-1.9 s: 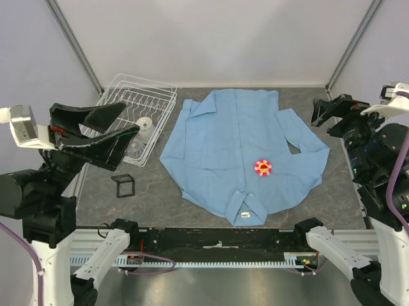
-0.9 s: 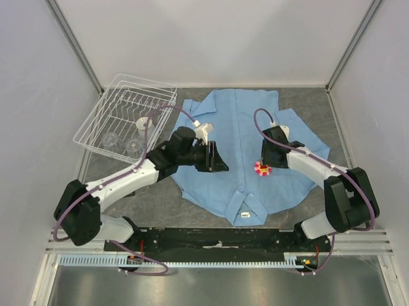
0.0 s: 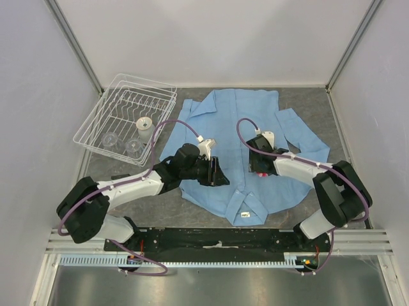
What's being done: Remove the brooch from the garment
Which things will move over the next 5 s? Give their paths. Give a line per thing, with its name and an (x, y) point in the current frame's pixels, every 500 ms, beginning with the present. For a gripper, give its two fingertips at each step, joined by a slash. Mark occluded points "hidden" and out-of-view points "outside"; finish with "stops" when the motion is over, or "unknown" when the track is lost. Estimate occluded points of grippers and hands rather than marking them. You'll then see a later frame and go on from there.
pink and yellow flower brooch: (263, 168) (263, 171) (264, 172) (264, 174) (264, 174) (264, 174) (264, 174) (264, 174) (263, 169) (264, 169) (266, 178)
robot's left gripper: (223, 181)/(229, 182) (228, 179)/(234, 179) (246, 168)/(251, 169) (247, 168)/(251, 169) (240, 171)/(244, 173) (235, 176)/(240, 177) (234, 174)/(244, 179) (233, 173)/(244, 179) (235, 169)/(245, 174) (244, 166)/(253, 171) (249, 169)/(255, 172)
robot's right gripper: (255, 168)/(268, 168) (260, 168)/(269, 170) (261, 172)/(269, 175) (258, 166)/(272, 174) (256, 158)/(273, 165) (256, 171)/(270, 176) (258, 171)/(269, 176) (263, 172)/(263, 172) (260, 161)/(260, 161) (265, 168)/(265, 168) (268, 182)/(269, 182)

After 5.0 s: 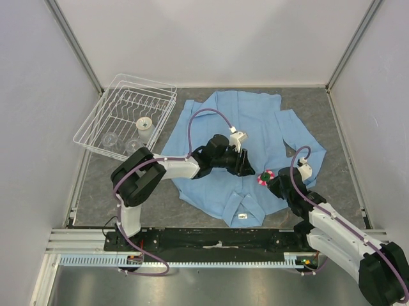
robot's left gripper: (249, 170)/(255, 172) (252, 173)/(255, 175) (252, 174)/(256, 176) (253, 174)/(256, 176) (252, 174)/(256, 176) (252, 175)/(255, 177) (253, 175)/(255, 177) (258, 175)/(260, 176) (259, 179)/(260, 180) stops
robot's right gripper: (268, 182)/(269, 183) (268, 179)/(272, 182) (270, 177)/(275, 180) (265, 176)/(269, 178) (263, 175)/(266, 176) (264, 176)/(266, 177) (264, 176)/(266, 177) (267, 185)/(269, 186) (267, 169)/(277, 173) (260, 169)/(273, 172) (261, 172)/(271, 173)

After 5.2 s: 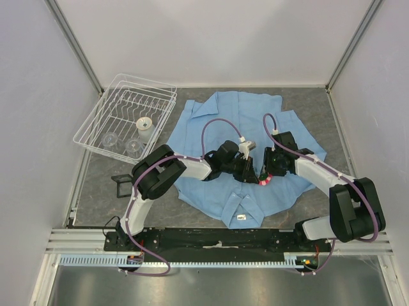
robot's left gripper: (258, 182)/(259, 182) (258, 182)/(259, 182) (257, 183)/(258, 183) (257, 183)/(258, 184) (258, 181)/(259, 182) (257, 180)/(258, 181) (259, 169)/(260, 169) (259, 171)/(260, 171) (257, 173)/(258, 173) (258, 174)/(258, 174) (261, 173)/(261, 173)

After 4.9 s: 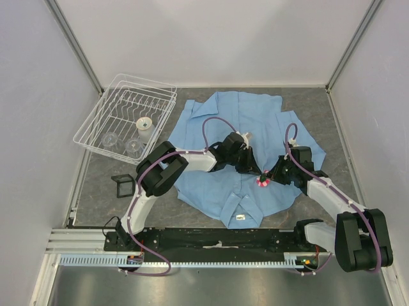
robot's left gripper: (260, 173)/(261, 173) (263, 173)/(263, 172) (263, 174)/(263, 174) (263, 174)/(263, 174) (263, 174)/(263, 174) (265, 172)/(265, 172) (268, 170)/(268, 170) (262, 176)/(262, 176) (260, 185)/(260, 185) (257, 179)/(263, 179) (257, 182)/(260, 182)

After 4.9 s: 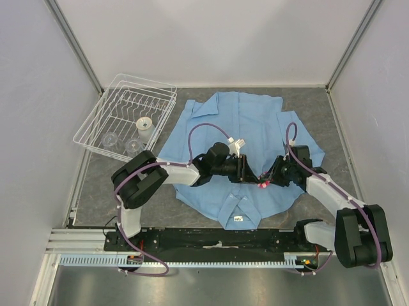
robot's right gripper: (263, 178)/(267, 180) (261, 177)/(263, 178) (259, 175)/(266, 180) (260, 172)/(266, 175) (259, 175)/(263, 178) (261, 176)/(261, 176) (264, 172)/(264, 172) (263, 172)/(267, 173) (266, 174)/(266, 174) (264, 169)/(272, 174) (267, 172)/(272, 175)

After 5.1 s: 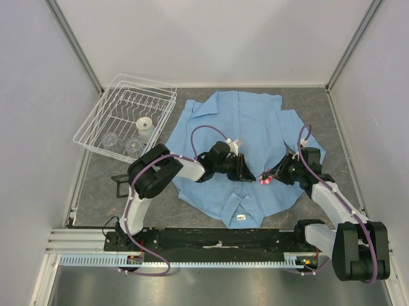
pink and yellow flower brooch: (266, 177) (260, 173) (260, 172) (258, 173) (258, 173) (256, 175) (270, 174) (267, 160) (229, 176) (209, 185) (206, 187)
robot's left gripper: (253, 180)/(255, 179) (243, 181)/(247, 181) (254, 173)/(258, 173) (257, 172)/(259, 172) (252, 169)/(255, 168) (242, 171)/(247, 170) (241, 170)/(246, 169) (236, 162)/(243, 161) (206, 186)/(211, 175) (201, 190)/(204, 180) (195, 194)/(198, 176)
robot's right gripper: (268, 172)/(271, 175) (258, 165)/(263, 169) (250, 147)/(258, 153) (266, 166)/(276, 171) (261, 168)/(267, 172) (263, 174)/(263, 174) (277, 173)/(277, 173) (271, 159)/(271, 159) (232, 175)/(232, 175) (212, 187)/(212, 187) (211, 189)/(211, 189)

